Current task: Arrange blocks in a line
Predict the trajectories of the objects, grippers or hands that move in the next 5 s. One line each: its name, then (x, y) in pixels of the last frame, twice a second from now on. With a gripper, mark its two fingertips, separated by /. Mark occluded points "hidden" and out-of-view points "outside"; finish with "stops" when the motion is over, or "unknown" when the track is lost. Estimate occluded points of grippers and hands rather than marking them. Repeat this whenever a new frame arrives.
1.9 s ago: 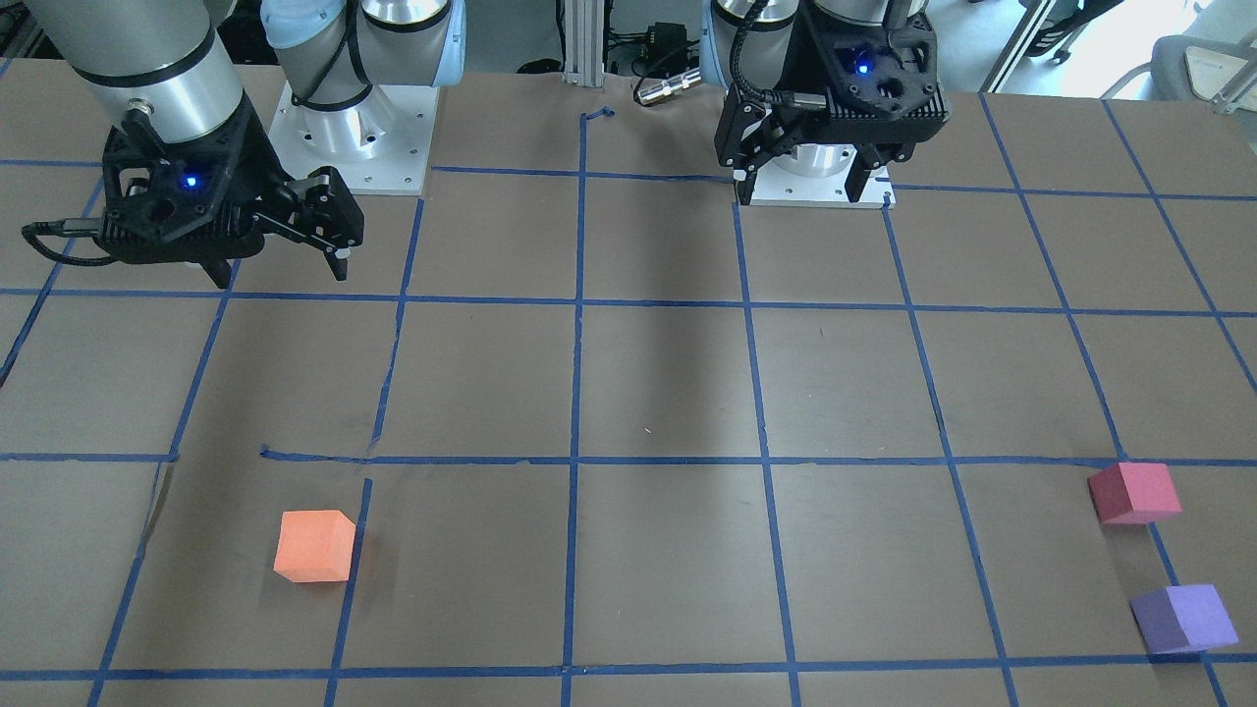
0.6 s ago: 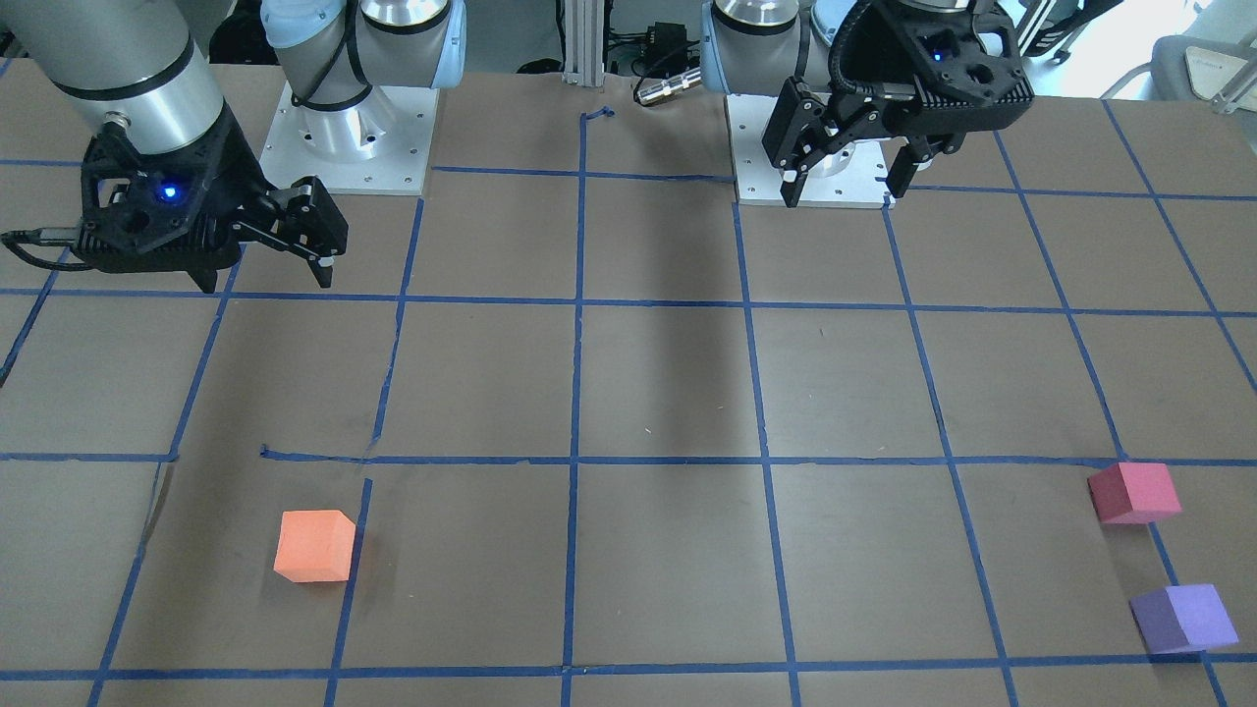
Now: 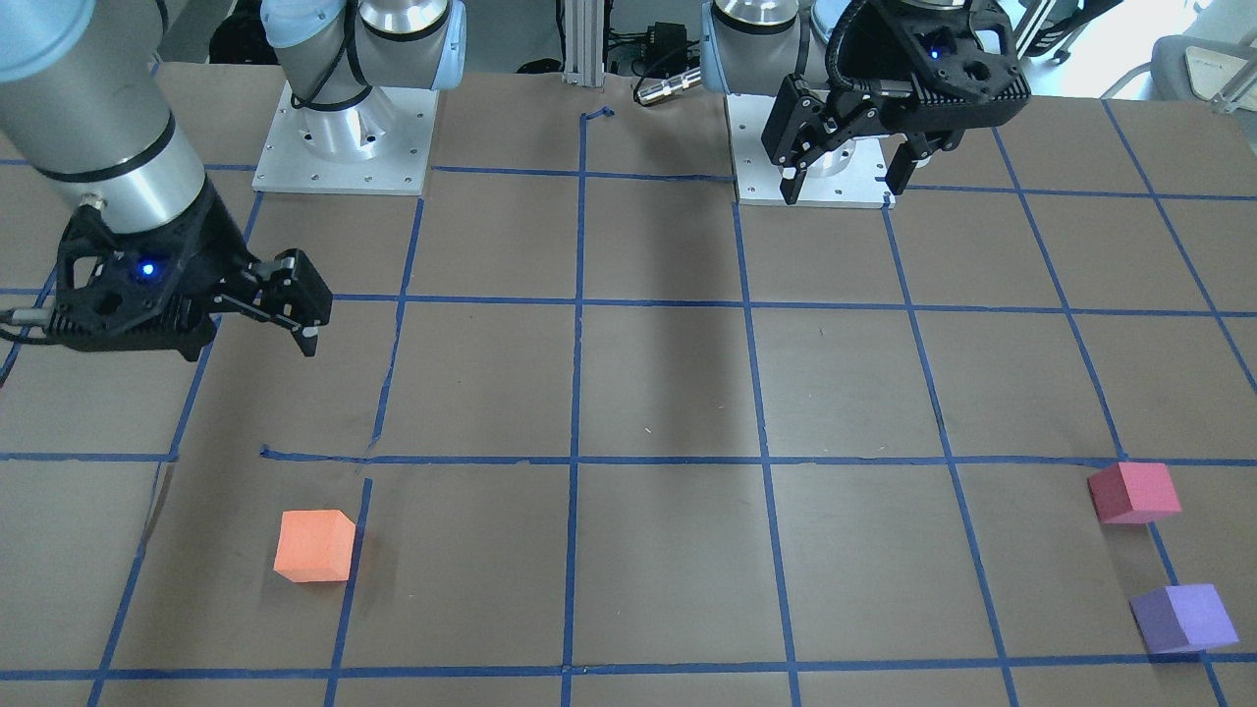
orange block: (314, 546) (314, 546) (314, 546) (314, 545) (314, 543) (314, 540) (463, 533) (565, 531) (575, 538) (586, 545) (593, 550)
robot's left gripper: (886, 191)/(791, 200) (887, 189)/(792, 199) (887, 189)/(792, 198) (885, 189)/(790, 198) (884, 187)/(789, 195) (875, 189)/(780, 196) (885, 186)/(790, 196) (900, 185)/(804, 197) (892, 187)/(796, 199) (873, 201)/(782, 215) (849, 238)/(759, 251)
robot's right gripper: (310, 345)/(203, 349) (301, 531)/(202, 538) (331, 564)/(244, 572) (344, 564)/(262, 571) (343, 562)/(273, 568) (344, 556)/(293, 560) (476, 550)/(424, 548) (606, 547)/(558, 543) (623, 560)/(579, 560) (622, 561)/(578, 564) (627, 562)/(555, 566)

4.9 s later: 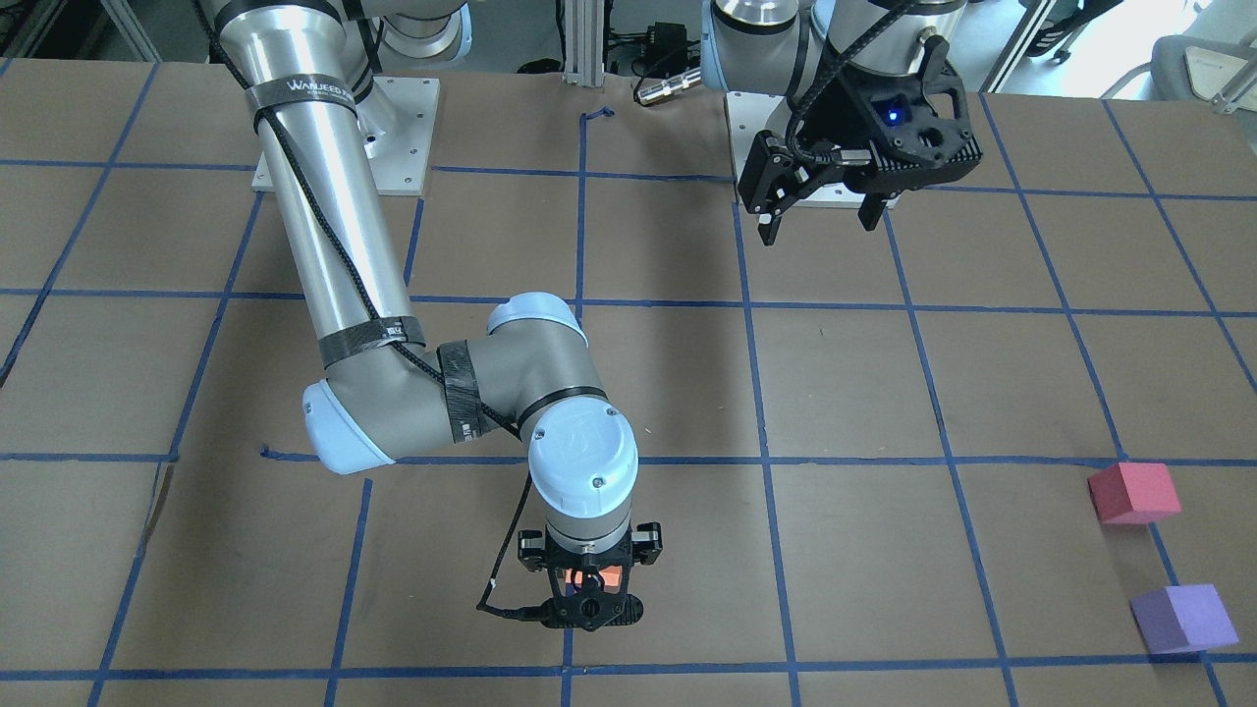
orange block: (593, 550) (593, 550) (593, 550) (593, 550) (593, 550) (593, 550) (593, 550) (593, 550) (616, 552) (716, 564) (882, 564)
robot's left gripper: (856, 230)/(765, 244) (827, 255)/(739, 264) (784, 343)/(703, 351) (706, 432)/(624, 438) (648, 491)/(567, 497) (632, 523)/(554, 533) (629, 538)/(552, 547) (627, 543)/(557, 550) (616, 545)/(575, 550) (715, 550)/(672, 561) (904, 550)/(860, 562)
robot's right gripper: (621, 563)/(562, 566) (596, 552)/(512, 553) (436, 515)/(338, 509) (323, 371)/(211, 376) (331, 296)/(226, 304) (332, 288)/(227, 299) stops

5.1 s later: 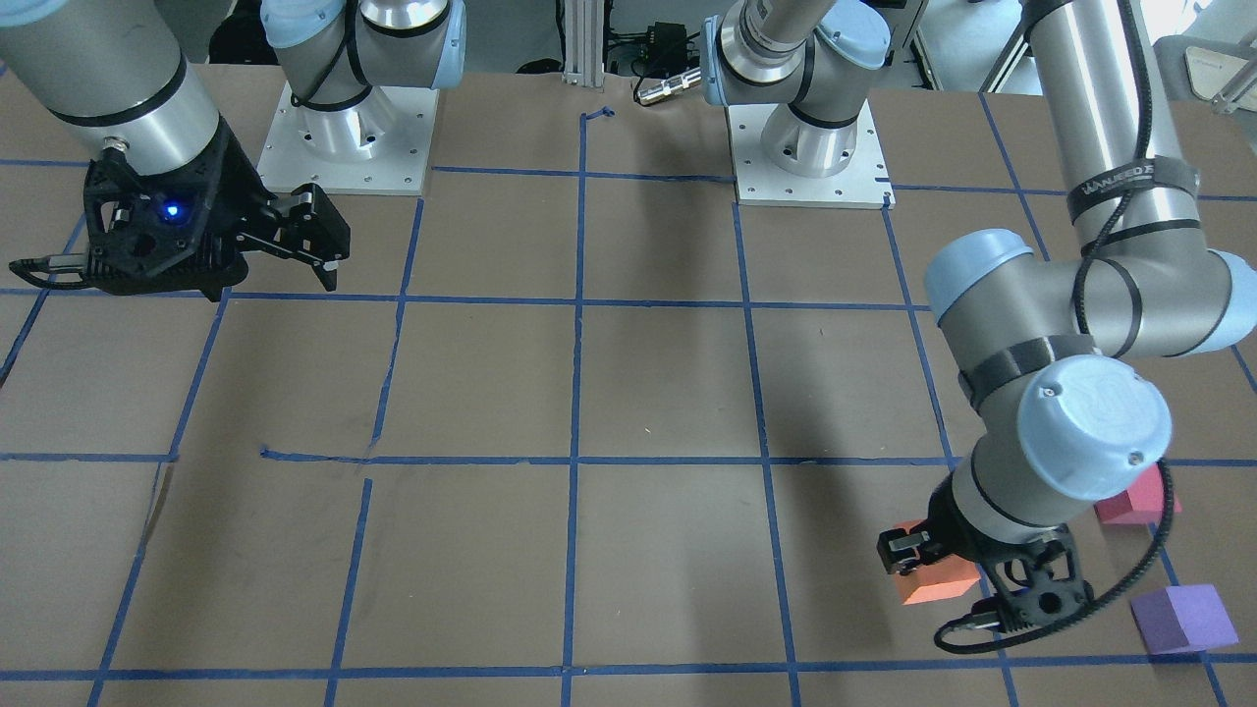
orange block: (931, 564) (1022, 553) (1112, 542) (1203, 531) (1200, 538) (1192, 546) (1178, 548) (1171, 551) (1166, 555) stops
robot's left gripper: (948, 551)/(905, 563) (1104, 551)/(1061, 559) (1202, 530)/(1162, 535) (1221, 528)/(1183, 533) (1209, 536)/(1172, 541) (1202, 541)/(1166, 546) (1185, 543)/(1150, 547) (1168, 548)/(1133, 551) stops
robot's right gripper: (329, 283)/(224, 293) (325, 281)/(219, 291) (317, 280)/(210, 289) (314, 279)/(206, 287) (295, 279)/(184, 284) stops

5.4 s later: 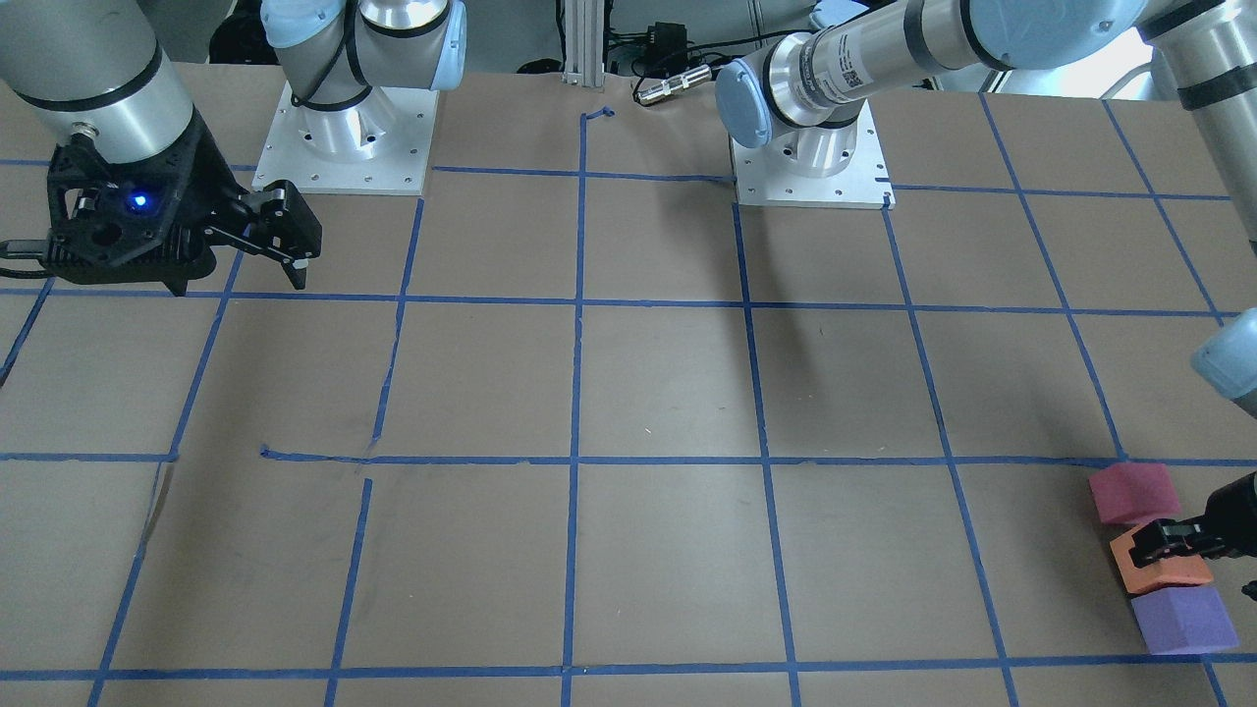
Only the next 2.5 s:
robot's left gripper: (1169, 558)/(1133, 558) (1177, 563)/(1138, 564) (1208, 566)/(1139, 568) (1250, 537)/(1165, 534) (1210, 385)/(1118, 382) (971, 293)/(869, 289)

